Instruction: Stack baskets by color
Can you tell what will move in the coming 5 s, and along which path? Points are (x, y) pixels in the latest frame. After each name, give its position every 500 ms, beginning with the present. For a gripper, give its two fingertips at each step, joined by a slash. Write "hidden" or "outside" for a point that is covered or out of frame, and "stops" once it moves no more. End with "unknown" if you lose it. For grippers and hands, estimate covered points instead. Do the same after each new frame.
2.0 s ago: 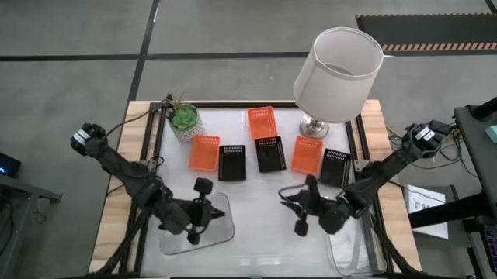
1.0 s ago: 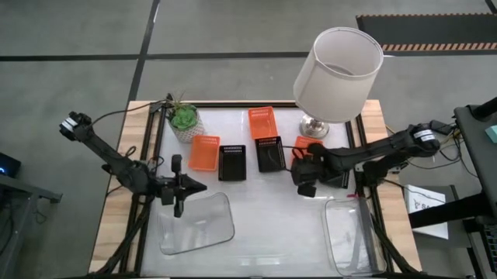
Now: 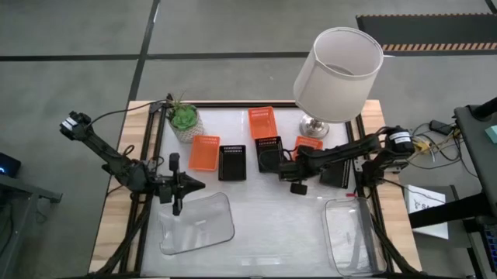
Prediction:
orange plastic basket: (308, 155) (308, 154) (281, 152) (260, 136) (258, 120) (260, 118) (262, 120) stops
robot's right gripper: (296, 170)/(296, 169) (299, 170)/(299, 170) (275, 179)/(275, 179) (251, 157)/(251, 157) (254, 132)/(254, 132) (256, 132)/(256, 132) (258, 133)/(258, 133) (259, 135)/(258, 132) (262, 142)/(262, 138) (263, 170)/(263, 167) (254, 185)/(254, 179)

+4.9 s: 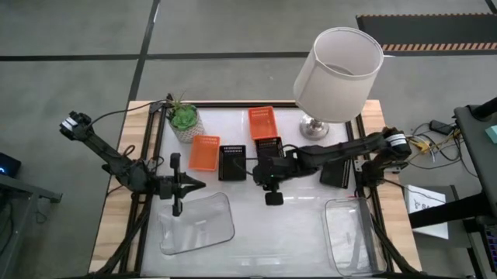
black plastic basket: (232, 163) (232, 163) (232, 163) (232, 163) (236, 159) (239, 156) (256, 153) (271, 148) (269, 150) stops
robot's left gripper: (205, 184)/(205, 184) (206, 184)/(206, 184) (206, 184)/(206, 184) (206, 184)/(206, 184) (206, 184)/(206, 184) (206, 185)/(206, 185) (215, 195)/(215, 195) stops
robot's right gripper: (257, 184)/(256, 180) (241, 185)/(240, 176) (237, 182)/(236, 175) (234, 180)/(234, 177) (235, 177)/(235, 177) (245, 172)/(245, 172) (263, 170)/(263, 170) (277, 163)/(277, 163) stops

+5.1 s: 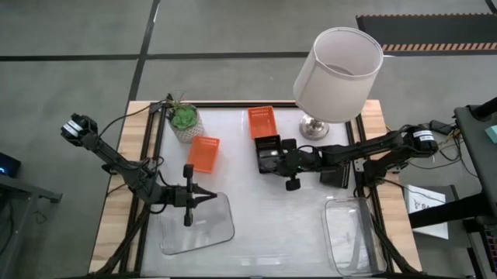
black plastic basket: (335, 168) (335, 168) (335, 168) (335, 168) (335, 168) (335, 168) (335, 168) (335, 168) (331, 173) (314, 169) (284, 158)
robot's left gripper: (217, 195)/(217, 195) (217, 195)/(217, 195) (217, 195)/(217, 195) (216, 185)/(216, 185) (216, 181)/(216, 181) (214, 179)/(214, 179) (214, 180)/(214, 180) (214, 180)/(214, 180) (214, 180)/(214, 180) (214, 181)/(214, 181) (210, 177)/(210, 177)
robot's right gripper: (274, 166)/(273, 162) (275, 166)/(275, 161) (275, 167)/(275, 160) (275, 171)/(276, 166) (289, 170)/(291, 166) (317, 184)/(323, 177) (319, 184)/(324, 177) (318, 184)/(322, 179) (319, 184)/(319, 184) (301, 184)/(301, 184) (273, 179)/(273, 179)

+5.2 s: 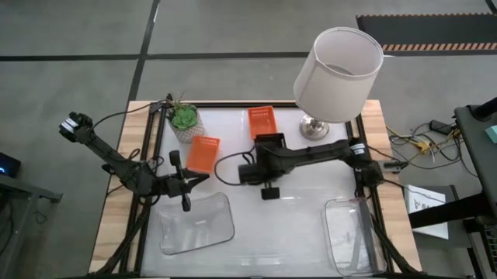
robot's left gripper: (209, 175)/(209, 175) (209, 177)/(209, 177) (209, 177)/(209, 177) (209, 177)/(209, 177) (209, 177)/(209, 177) (209, 177)/(209, 177) (209, 177)/(209, 177) (212, 180)/(212, 180) (220, 174)/(220, 174) (218, 175)/(218, 175) (202, 168)/(202, 168)
robot's right gripper: (265, 172)/(265, 172) (264, 167)/(264, 167) (261, 168)/(261, 167) (259, 172)/(258, 166) (251, 150)/(251, 150) (255, 148)/(255, 148) (254, 155)/(254, 155) (261, 177)/(261, 177) (272, 175)/(272, 175) (286, 170)/(286, 170) (294, 168)/(294, 168)

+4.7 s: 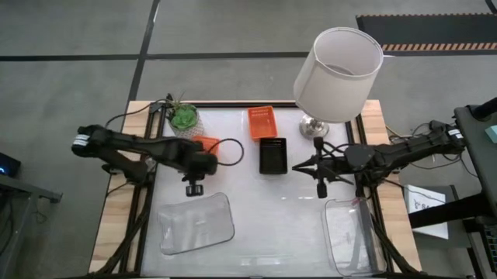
orange plastic basket: (203, 154) (203, 154) (203, 154) (204, 153) (205, 152) (222, 143) (250, 129) (261, 119) (260, 113) (260, 114) (262, 121)
robot's left gripper: (205, 173)/(205, 173) (201, 167)/(201, 167) (200, 164)/(198, 172) (201, 165)/(198, 173) (199, 167)/(199, 167) (212, 158)/(212, 158) (244, 144)/(244, 144) (256, 131)/(256, 131) (260, 128)/(260, 128) stops
robot's right gripper: (291, 168)/(291, 168) (296, 168)/(296, 168) (295, 169)/(295, 169) (295, 169)/(295, 169) (295, 169)/(295, 169) (295, 169)/(295, 169) (300, 169)/(300, 169) (305, 168)/(305, 168) stops

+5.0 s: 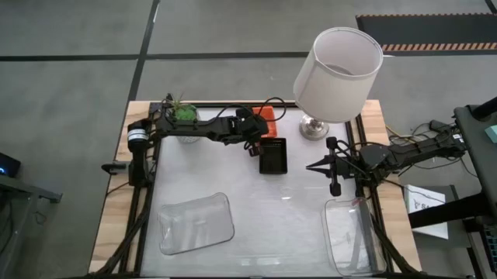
clear plastic tray: (196, 224) (196, 224) (196, 224) (196, 224) (196, 224) (196, 224) (196, 224) (196, 223) (196, 212) (197, 198) (197, 198)
robot's left gripper: (260, 127)/(260, 129) (262, 125)/(263, 128) (263, 126)/(263, 127) (262, 124)/(263, 126) (262, 124)/(265, 130) (265, 138)/(267, 145) (241, 183)/(241, 191) (203, 216)/(203, 219) (199, 189)/(199, 189) (206, 182)/(206, 182) (222, 182)/(222, 182)
robot's right gripper: (305, 168)/(305, 168) (305, 168)/(305, 168) (305, 168)/(305, 168) (305, 168)/(305, 168) (305, 168)/(305, 168) (305, 168)/(305, 168) (305, 165)/(305, 165) (296, 170)/(296, 170) (288, 177)/(288, 177) (290, 192)/(290, 192) (288, 212)/(288, 212)

